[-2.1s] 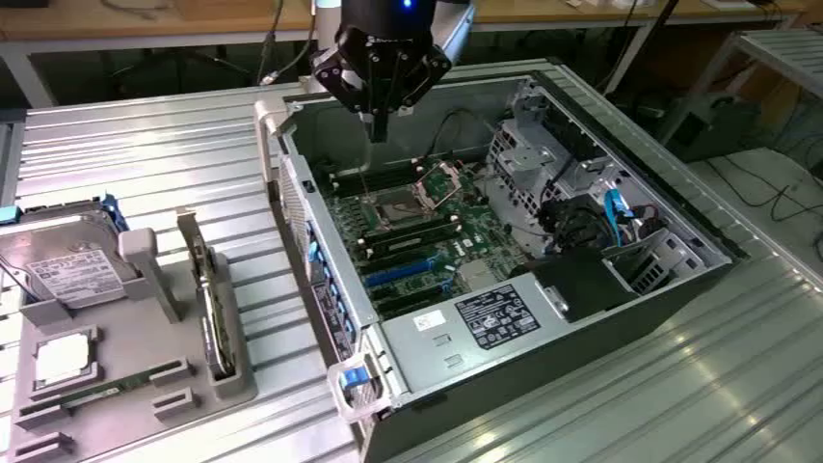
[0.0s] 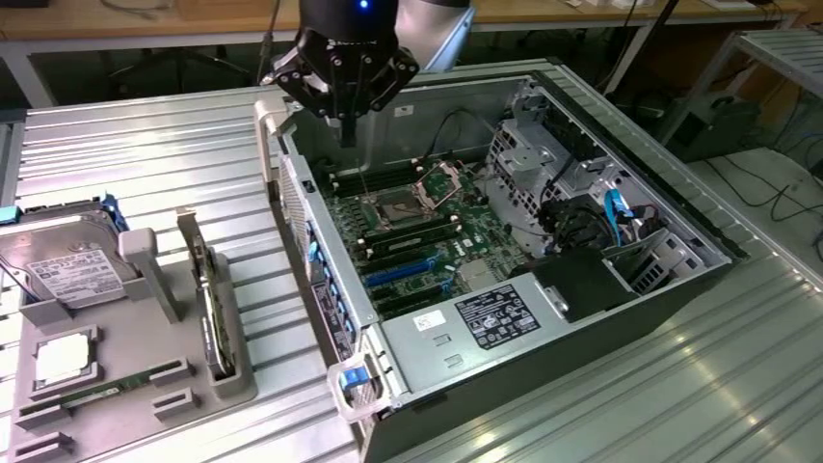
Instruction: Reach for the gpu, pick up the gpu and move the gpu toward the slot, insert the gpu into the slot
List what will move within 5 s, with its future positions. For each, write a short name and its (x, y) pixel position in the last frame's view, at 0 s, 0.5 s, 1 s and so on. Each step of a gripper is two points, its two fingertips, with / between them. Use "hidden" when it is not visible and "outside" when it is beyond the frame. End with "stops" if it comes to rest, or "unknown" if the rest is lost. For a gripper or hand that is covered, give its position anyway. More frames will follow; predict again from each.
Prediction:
gripper: (346, 141)/(346, 141) (339, 142)/(339, 142) (335, 143)/(334, 143) (331, 144)/(331, 144) (327, 144)/(326, 144) (322, 145)/(321, 145) (318, 146)/(317, 146) (314, 147)/(313, 147) (309, 147)/(309, 148) (305, 148)/(304, 148) (301, 149)/(301, 149)

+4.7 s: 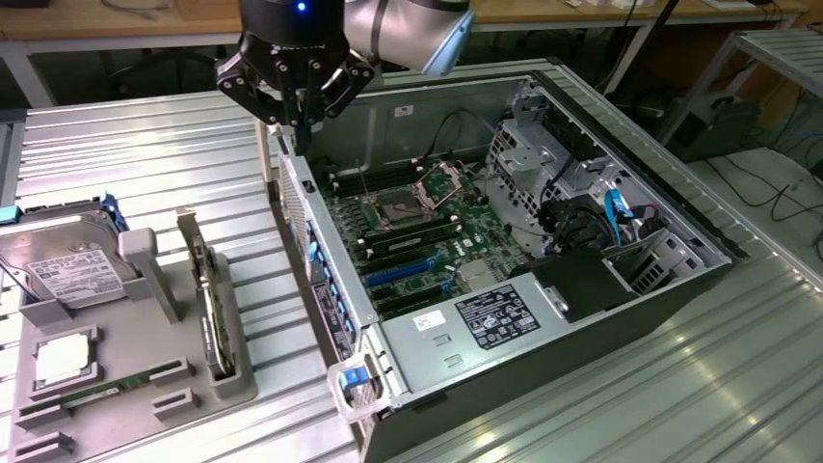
gripper: (303, 148)/(303, 149) (299, 149)/(298, 149) (295, 150)/(294, 150) (291, 151)/(290, 151) (284, 152)/(283, 152) (279, 153)/(278, 153) (273, 154)/(272, 154) (268, 155)/(267, 155) (263, 156)/(262, 156) (258, 157)/(258, 157) (254, 157)/(253, 158)

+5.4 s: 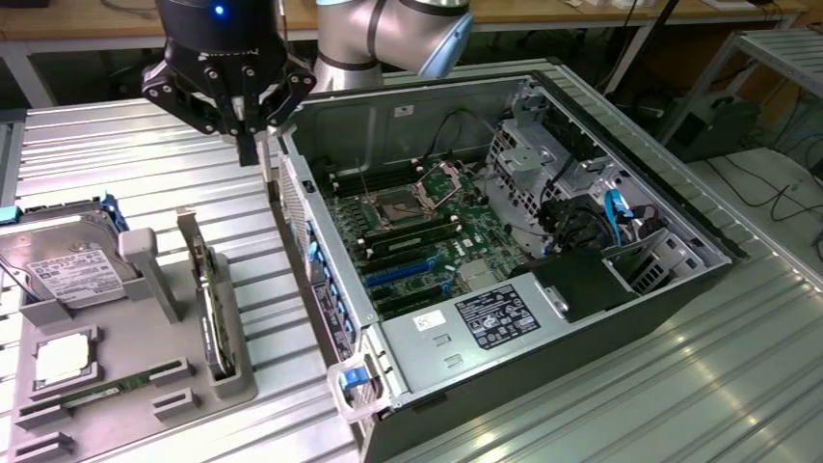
gripper: (250, 158)/(249, 158) (245, 159)/(244, 159) (240, 160)/(239, 160) (235, 161)/(235, 161) (231, 162)/(230, 162) (225, 163)/(224, 163) (218, 164)/(217, 164) (212, 165)/(211, 165) (205, 167)/(204, 167) (197, 168)/(196, 168) (186, 170)/(185, 170)

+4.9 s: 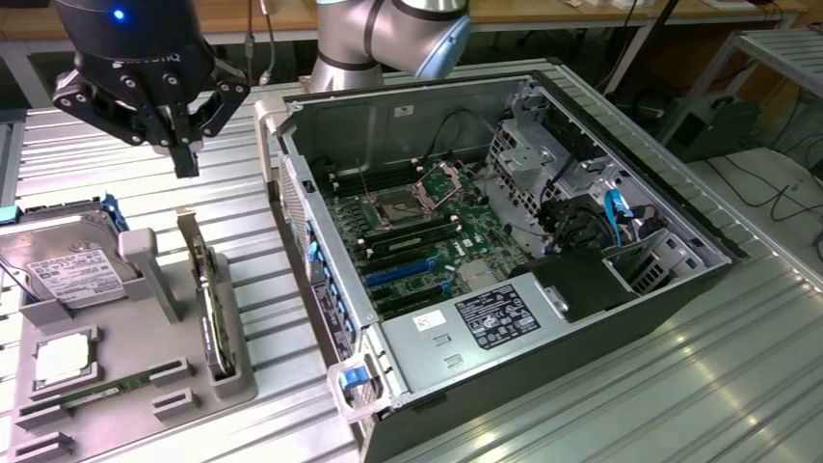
gripper: (187, 170)/(187, 170) (176, 172)/(175, 172) (167, 173)/(166, 174) (166, 174)/(166, 174) (166, 174)/(165, 174) (166, 174)/(165, 174) (183, 171)/(148, 176) (193, 169)/(135, 177) (197, 174)/(132, 185) stops

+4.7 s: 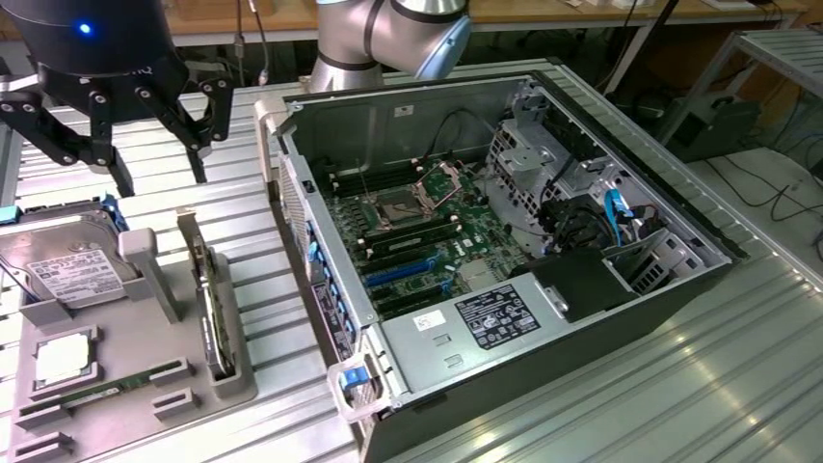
gripper: (197, 175)/(132, 188) (198, 176)/(132, 189) (198, 176)/(132, 189) (198, 178)/(132, 192) (199, 184)/(132, 199) (198, 189)/(131, 205) (199, 198)/(132, 214) (199, 199)/(131, 215) (201, 202)/(133, 219) (204, 215)/(138, 232) (206, 222)/(141, 239)

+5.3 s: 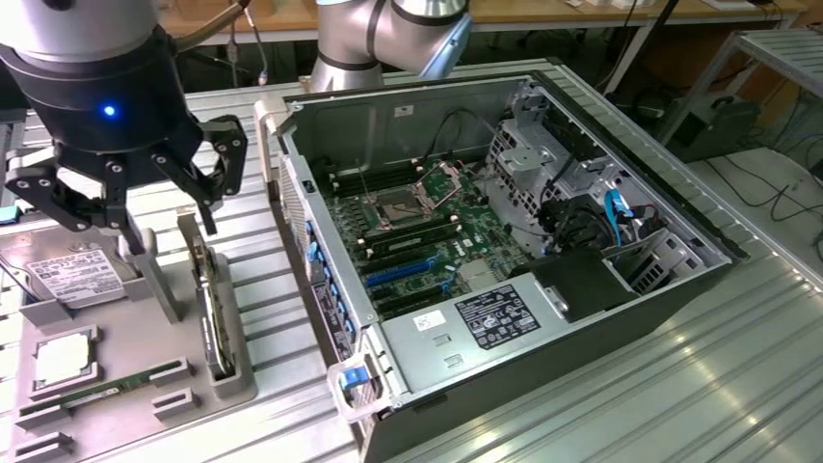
gripper: (208, 229)/(142, 247) (210, 239)/(144, 258) (214, 253)/(147, 273) (217, 268)/(149, 289) (220, 278)/(154, 300) (223, 285)/(158, 306) (223, 285)/(160, 305) (223, 282)/(160, 300) (224, 285)/(162, 304) (225, 287)/(164, 306) (226, 291)/(166, 309)

